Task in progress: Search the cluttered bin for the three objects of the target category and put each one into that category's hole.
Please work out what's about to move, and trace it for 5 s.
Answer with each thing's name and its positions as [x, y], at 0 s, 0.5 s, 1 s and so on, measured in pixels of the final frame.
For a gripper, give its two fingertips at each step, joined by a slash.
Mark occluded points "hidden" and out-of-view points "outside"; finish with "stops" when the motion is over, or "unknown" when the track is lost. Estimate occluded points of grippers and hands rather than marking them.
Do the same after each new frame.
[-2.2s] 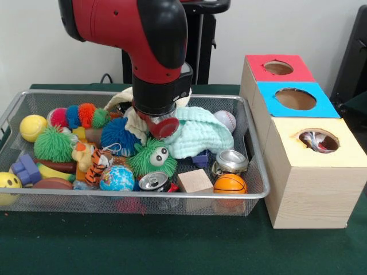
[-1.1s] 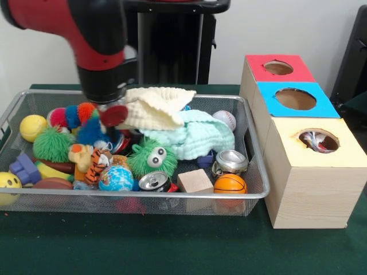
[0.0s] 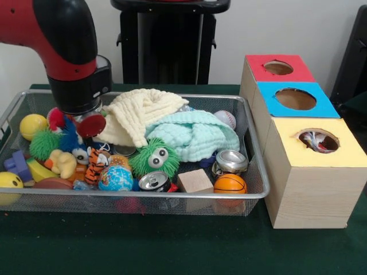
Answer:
blue spiky ball: [77, 142] [78, 142] [76, 141] [85, 142] [97, 144] [111, 147] [119, 148] [123, 148] [133, 148] [149, 150] [141, 150]
cream cloth: [138, 115] [139, 115] [135, 115] [137, 116] [141, 116] [145, 116] [151, 118] [156, 119] [163, 120] stops
mint green cloth: [194, 135] [194, 135] [194, 135] [194, 135] [195, 135] [197, 135] [201, 136] [205, 137] [212, 139] [221, 138] [216, 139]
green spiky ball with eyes: [154, 159] [154, 159] [154, 159] [155, 159] [156, 159] [160, 160] [169, 163] [172, 163] [178, 164] [185, 166] [182, 165]
crushed clear plastic bottle: [181, 112] [181, 112] [182, 112] [182, 112] [183, 112] [183, 113] [181, 114] [183, 114] [190, 113] [196, 113] [193, 114]
striped toy tiger: [97, 165] [97, 165] [97, 166] [98, 165] [98, 165] [97, 165] [92, 167] [92, 167] [92, 167] [92, 167] [89, 167]
gripper: [89, 152]/[89, 152] [92, 142]/[92, 142] [67, 131]/[67, 131] [40, 124]/[40, 124] [70, 129]/[70, 129] [115, 151]/[115, 151] [124, 153]/[124, 153] [135, 154]/[135, 154] [159, 157]/[159, 157] [169, 157]/[169, 157] [153, 159]/[153, 159]

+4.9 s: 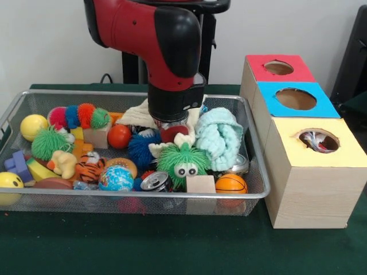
blue spiky ball: [146, 149] [130, 151] [115, 151] [115, 148] [114, 148] [112, 146] stops
cream cloth: [165, 122] [161, 123] [157, 123] [158, 123] [155, 126] [150, 130] [148, 130] [151, 129] [152, 128] [151, 127] [149, 130]
mint green cloth: [218, 138] [211, 140] [208, 140] [208, 140] [209, 141] [210, 141] [211, 143] [213, 143] [214, 140] stops
crushed clear plastic bottle: [195, 113] [189, 116] [186, 117] [186, 117] [187, 118] [187, 118] [187, 119] [188, 118] [189, 114] [190, 112] [186, 118]
gripper: [164, 156]/[164, 156] [148, 159]/[148, 159] [122, 157]/[122, 157] [124, 150]/[124, 150] [152, 130]/[152, 130] [188, 121]/[188, 121] [187, 142]/[187, 142] [190, 145]/[190, 145] [201, 124]/[201, 124] [201, 108]/[201, 108] [193, 112]/[193, 112]

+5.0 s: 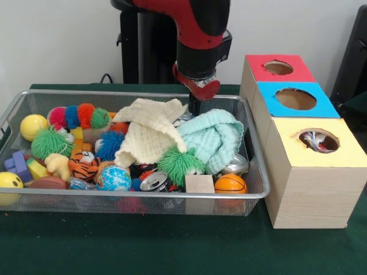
crushed clear plastic bottle: [185, 119] [186, 119] [187, 119] [187, 119] [184, 118] [180, 117] [171, 116] [166, 114] [165, 111] stops
gripper: [193, 112]/[193, 112] [192, 121]/[192, 121] [196, 132]/[193, 129] [199, 137]/[189, 127] [193, 135]/[183, 124] [188, 129]/[178, 118] [175, 134]/[171, 128] [172, 133]/[172, 133] [173, 125]/[173, 125] [182, 103]/[182, 103] [189, 96]/[189, 96]

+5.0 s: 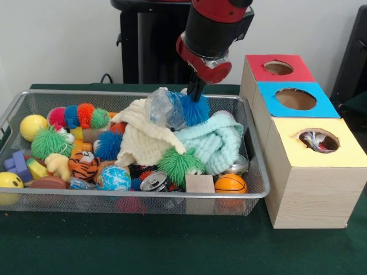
blue spiky ball: [190, 110] [196, 109] [213, 99] [213, 102] [166, 142] [149, 150] [151, 154] [152, 156] [150, 161] stops
crushed clear plastic bottle: [165, 109] [171, 111] [177, 115] [183, 121] stops
gripper: [189, 97]/[189, 97] [199, 93]/[199, 93] [220, 73]/[220, 73] [223, 74]/[223, 74] [163, 123]/[163, 123] [137, 135]/[137, 135] [146, 149]/[139, 134] [153, 146]/[145, 131] [176, 117]/[166, 104] [197, 88]/[188, 75] [187, 101]/[179, 89]

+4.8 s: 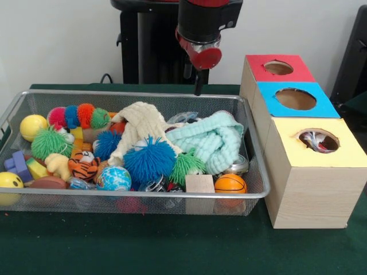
crushed clear plastic bottle: [183, 121] [183, 121] [184, 122] [185, 123] [177, 126] [172, 126] [171, 121] [169, 118] [171, 120] stops
gripper: [193, 91]/[185, 78] [180, 116]/[172, 103] [183, 123]/[175, 110] [194, 118]/[186, 106] [186, 133]/[177, 120] [179, 139]/[175, 132] [178, 141]/[178, 141] [177, 141]/[177, 141] [178, 128]/[178, 128] [178, 117]/[178, 117] [178, 118]/[178, 118]

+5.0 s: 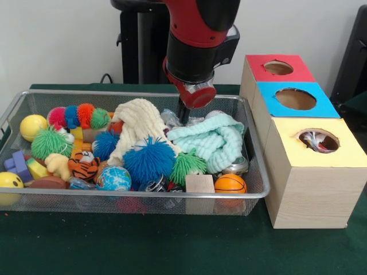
gripper: [178, 118]/[178, 118] [177, 139]/[168, 126] [173, 147]/[162, 133] [189, 115]/[178, 103] [183, 102]/[174, 90] [164, 113]/[155, 101] [178, 108]/[169, 97] [194, 105]/[184, 95] [176, 122]/[167, 112] [171, 122]/[161, 112] [175, 121]/[165, 111]

